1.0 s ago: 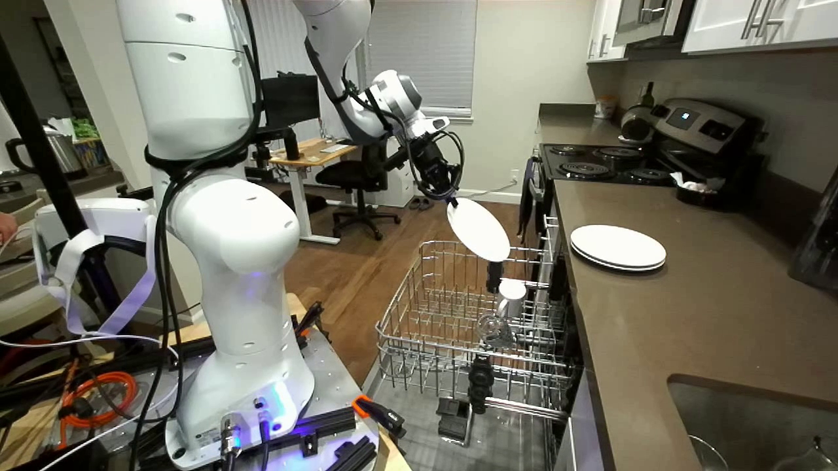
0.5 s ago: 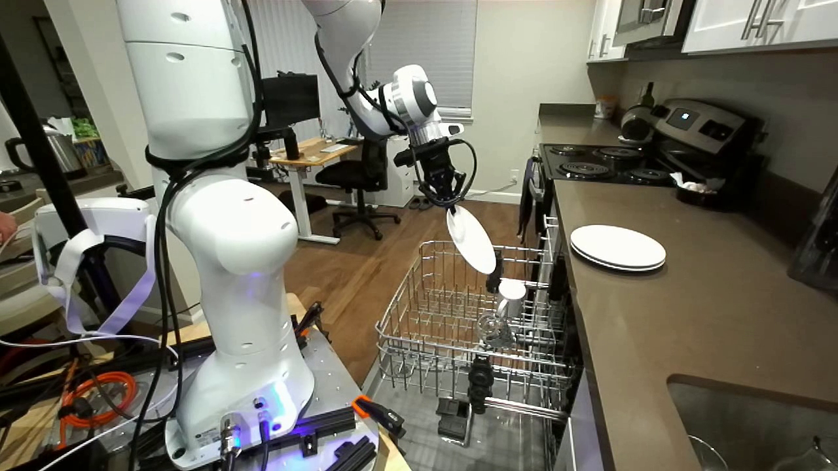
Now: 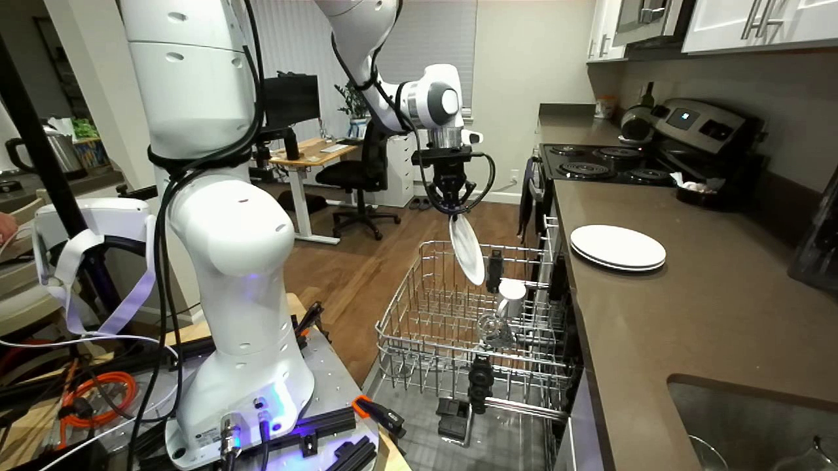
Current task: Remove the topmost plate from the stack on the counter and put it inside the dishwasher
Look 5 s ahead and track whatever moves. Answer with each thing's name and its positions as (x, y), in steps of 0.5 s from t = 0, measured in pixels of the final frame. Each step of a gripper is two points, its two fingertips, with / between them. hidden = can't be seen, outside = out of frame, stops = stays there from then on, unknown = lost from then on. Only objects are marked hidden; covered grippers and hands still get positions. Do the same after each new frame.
white plate: (467, 250) (461, 254) (449, 256) (436, 262) (429, 267) (424, 272) (424, 275) (426, 277) (426, 281) (426, 286) (428, 290)
gripper: (455, 220)/(453, 220) (452, 224)/(450, 224) (443, 227)/(441, 226) (432, 231)/(431, 231) (426, 239)/(424, 239) (422, 244)/(420, 244) (425, 248)/(423, 247) (429, 251)/(427, 250) (427, 254)/(426, 254) (428, 259)/(426, 258) (430, 264)/(429, 263)

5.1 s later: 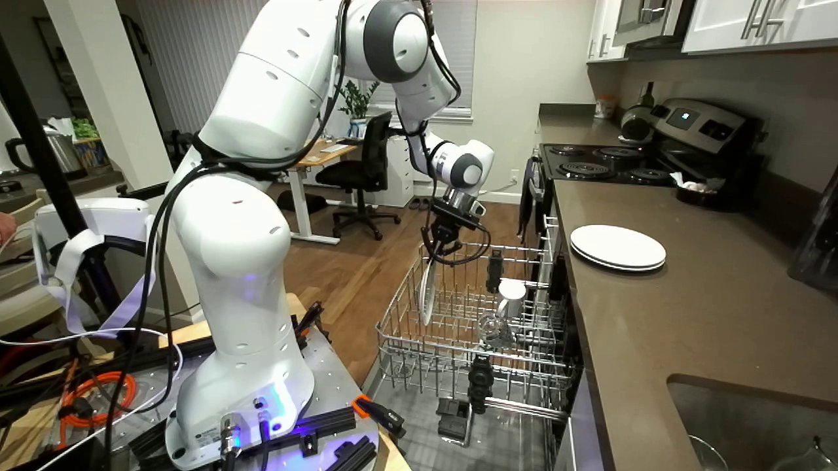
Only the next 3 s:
white plate: (428, 290) (427, 295) (426, 299) (421, 313) (418, 322) stops
gripper: (430, 265)/(429, 264) (432, 271)/(430, 270) (432, 271)/(431, 270) (439, 273)/(425, 266) (449, 271)/(423, 259) (464, 258)/(435, 250) (481, 242)/(451, 239)

